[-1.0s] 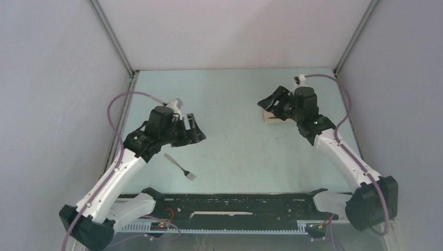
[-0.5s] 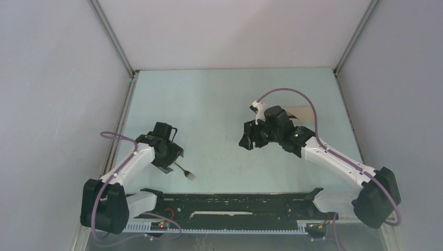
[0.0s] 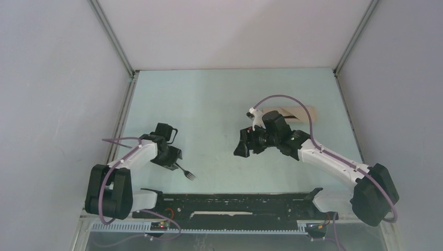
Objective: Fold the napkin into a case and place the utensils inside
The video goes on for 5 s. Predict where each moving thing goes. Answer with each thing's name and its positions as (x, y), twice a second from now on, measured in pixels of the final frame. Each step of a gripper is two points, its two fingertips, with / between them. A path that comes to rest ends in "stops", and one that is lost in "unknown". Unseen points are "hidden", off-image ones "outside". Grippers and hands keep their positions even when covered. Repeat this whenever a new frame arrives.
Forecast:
silver metal fork: (180, 167) (190, 152) (206, 142) (207, 144) (210, 144) (218, 139) (243, 122) (255, 119) (263, 121) (264, 117) (266, 114)
robot's left gripper: (176, 167)/(180, 160) (186, 147)/(186, 147) (208, 132)/(208, 132) (209, 134)/(209, 134) (212, 136)/(212, 136) (207, 125)/(220, 126) (197, 126)/(210, 126) stops
robot's right gripper: (234, 154)/(245, 149) (217, 157)/(225, 159) (211, 154)/(213, 156) (209, 153)/(210, 154) (209, 153)/(210, 153) (215, 149)/(215, 149) (236, 124)/(236, 124) (251, 121)/(251, 121) (254, 123)/(254, 123) (256, 115)/(256, 115) (258, 114)/(258, 114)

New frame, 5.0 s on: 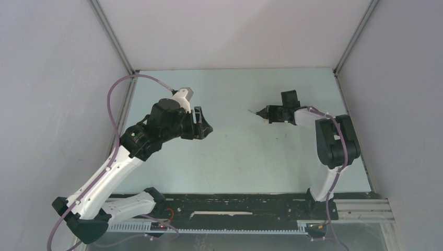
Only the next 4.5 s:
silver metal fork: (267, 114) (267, 114) (269, 114) (276, 114) (282, 113) (286, 113) stops
robot's left gripper: (199, 127)/(212, 128) (198, 127)/(211, 127) (198, 126)/(210, 127) (198, 126)/(210, 127) (199, 127)/(211, 127) (200, 126)/(213, 127) (201, 126)/(213, 127) (201, 126)/(213, 127) (202, 126)/(214, 127) (181, 109)/(196, 111)
robot's right gripper: (258, 114)/(258, 114) (259, 114)/(259, 114) (262, 114)/(262, 114) (268, 114)/(268, 114) (275, 114)/(275, 114) (279, 113)/(279, 113) (279, 113)/(279, 113) (278, 110)/(278, 115) (280, 95)/(284, 104) (292, 106)/(307, 106)

